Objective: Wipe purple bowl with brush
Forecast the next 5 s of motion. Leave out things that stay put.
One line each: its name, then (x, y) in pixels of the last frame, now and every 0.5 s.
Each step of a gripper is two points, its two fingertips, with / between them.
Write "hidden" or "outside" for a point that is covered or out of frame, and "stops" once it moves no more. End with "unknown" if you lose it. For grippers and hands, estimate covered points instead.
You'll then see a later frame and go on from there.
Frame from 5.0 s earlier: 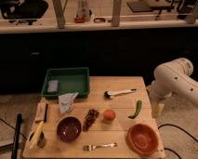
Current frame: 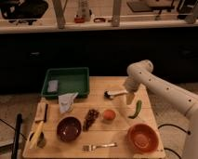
green chili pepper: (137, 110) (137, 110) (137, 110) (137, 110) (137, 110) (137, 110) (137, 110) (137, 111) (137, 112) (137, 113) (137, 114)
robot's right gripper: (128, 105)/(124, 88) (127, 106)/(124, 89) (127, 107)/(124, 91) (128, 108)/(125, 92) (129, 108)/(125, 93) (127, 107)/(122, 91) (127, 106)/(122, 91) (125, 102)/(123, 95) (125, 99)/(125, 98) (125, 95)/(125, 94) (125, 92)/(125, 91)

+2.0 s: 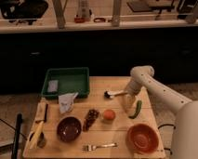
white dish brush with black bristles: (119, 93) (119, 93) (119, 93) (120, 93) (120, 92) (121, 91) (122, 91) (119, 92) (117, 93) (115, 93) (112, 94)
green chili pepper: (137, 110) (137, 110) (137, 110) (137, 111) (137, 112) (137, 113) stops
robot's right gripper: (129, 108)/(125, 93) (127, 107)/(122, 91) (127, 106)/(122, 91) (125, 102)/(123, 95) (125, 99)/(125, 98) (125, 95)/(125, 94) (125, 92)/(125, 91) (127, 91)/(126, 90) (128, 91)/(128, 90) (128, 90)/(127, 89) (127, 91)/(126, 90)

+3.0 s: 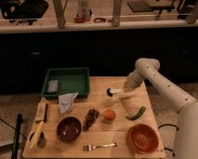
white dish brush with black bristles: (122, 91) (119, 92) (117, 93) (115, 93) (112, 94) (110, 95) (107, 96) (105, 97) (103, 97) (100, 98) (98, 99)
robot's right gripper: (125, 92)/(125, 91) (127, 91)/(126, 90) (128, 91)/(128, 90) (128, 90)/(127, 89) (127, 91)/(126, 90) (125, 91)/(124, 90) (123, 92)/(122, 91) (120, 93)/(119, 92) (116, 94)/(115, 93) (111, 95)/(110, 94) (105, 96)/(104, 95)

